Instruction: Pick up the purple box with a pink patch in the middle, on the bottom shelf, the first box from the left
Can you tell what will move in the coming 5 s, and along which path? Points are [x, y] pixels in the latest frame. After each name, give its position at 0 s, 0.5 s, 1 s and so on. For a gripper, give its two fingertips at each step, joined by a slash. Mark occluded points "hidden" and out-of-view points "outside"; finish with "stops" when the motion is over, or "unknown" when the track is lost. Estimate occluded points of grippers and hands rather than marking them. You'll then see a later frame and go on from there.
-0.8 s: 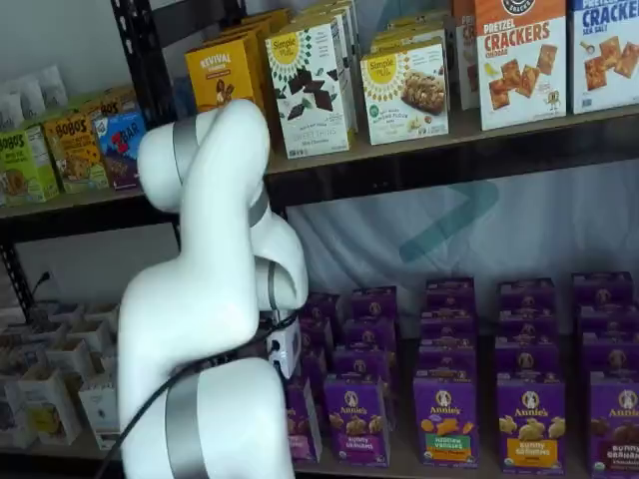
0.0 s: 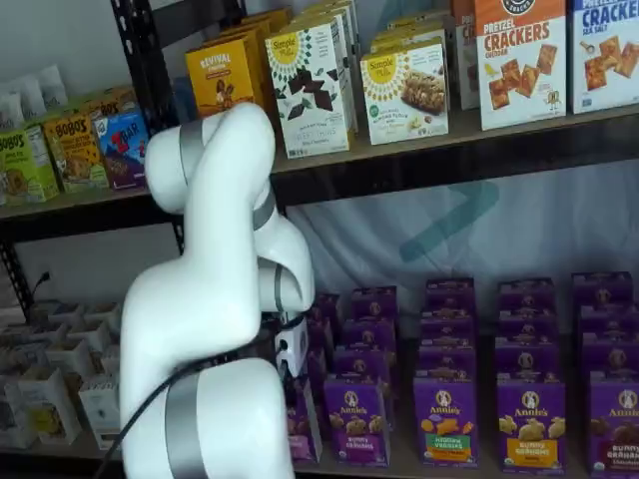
gripper: [292, 402]/[303, 372] [295, 399]/[305, 368] [293, 398]/[303, 368] [291, 404]/[301, 374] [290, 409]/[300, 379] [291, 412]/[301, 382] [293, 415]/[303, 385] [292, 414]/[301, 388] [293, 412]/[299, 392] stops

